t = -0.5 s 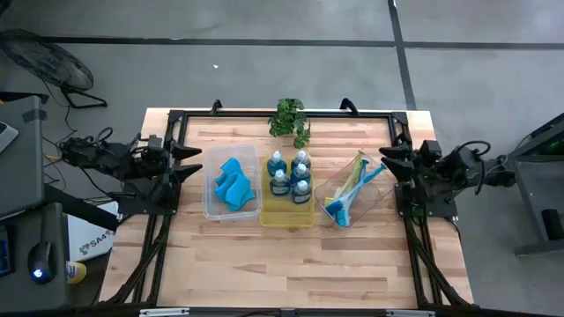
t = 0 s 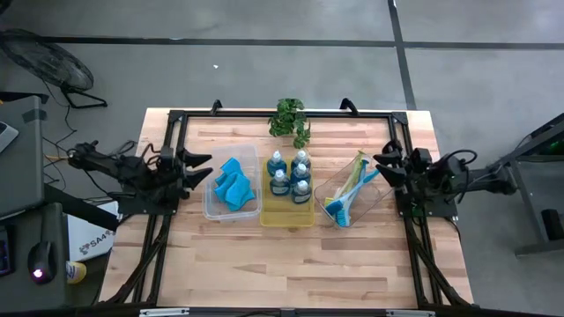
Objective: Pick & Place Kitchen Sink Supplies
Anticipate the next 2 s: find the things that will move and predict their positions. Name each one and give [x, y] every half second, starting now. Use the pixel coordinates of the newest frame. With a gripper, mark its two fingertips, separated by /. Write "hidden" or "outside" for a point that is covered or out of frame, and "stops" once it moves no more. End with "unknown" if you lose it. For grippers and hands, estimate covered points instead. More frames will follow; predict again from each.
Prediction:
robot's right gripper: [375, 164]/[373, 156] [370, 168]/[367, 160] [367, 165]/[364, 158] [363, 165]/[361, 158] [356, 160]/[356, 154]

